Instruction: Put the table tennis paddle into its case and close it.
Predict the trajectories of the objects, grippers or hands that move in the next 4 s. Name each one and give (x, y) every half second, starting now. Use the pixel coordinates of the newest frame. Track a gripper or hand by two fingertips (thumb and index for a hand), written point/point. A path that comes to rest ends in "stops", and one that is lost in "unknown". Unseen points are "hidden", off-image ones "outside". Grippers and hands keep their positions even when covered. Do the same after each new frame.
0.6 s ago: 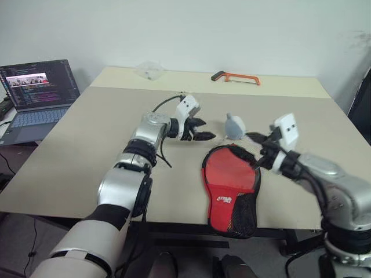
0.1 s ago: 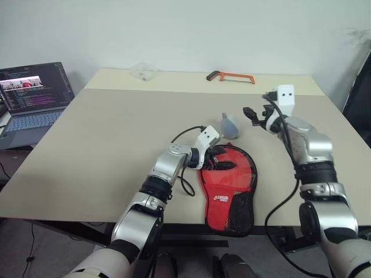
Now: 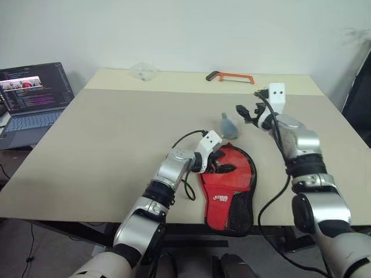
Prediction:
blue-grey plush keychain: (230, 127) (230, 127) (235, 127) (265, 126) (278, 171) (280, 231) (274, 249) (280, 208) (281, 207)
left gripper: (225, 153)/(237, 167) (225, 155)/(237, 168) (226, 156)/(239, 169) (229, 156)/(242, 169) (234, 158)/(246, 171) (239, 160)/(251, 174) (237, 158)/(248, 173) (217, 148)/(224, 165) (158, 129)/(161, 148)
right gripper: (237, 105)/(258, 103) (229, 117)/(243, 113) (230, 126)/(237, 122) (261, 126)/(268, 122) (278, 173)/(282, 164) (286, 237)/(288, 222) (278, 256)/(281, 240) (282, 211)/(285, 190) (301, 190)/(304, 163)
human hand: outside outside (21, 139)/(18, 160) (24, 176)/(13, 199) outside outside outside outside outside

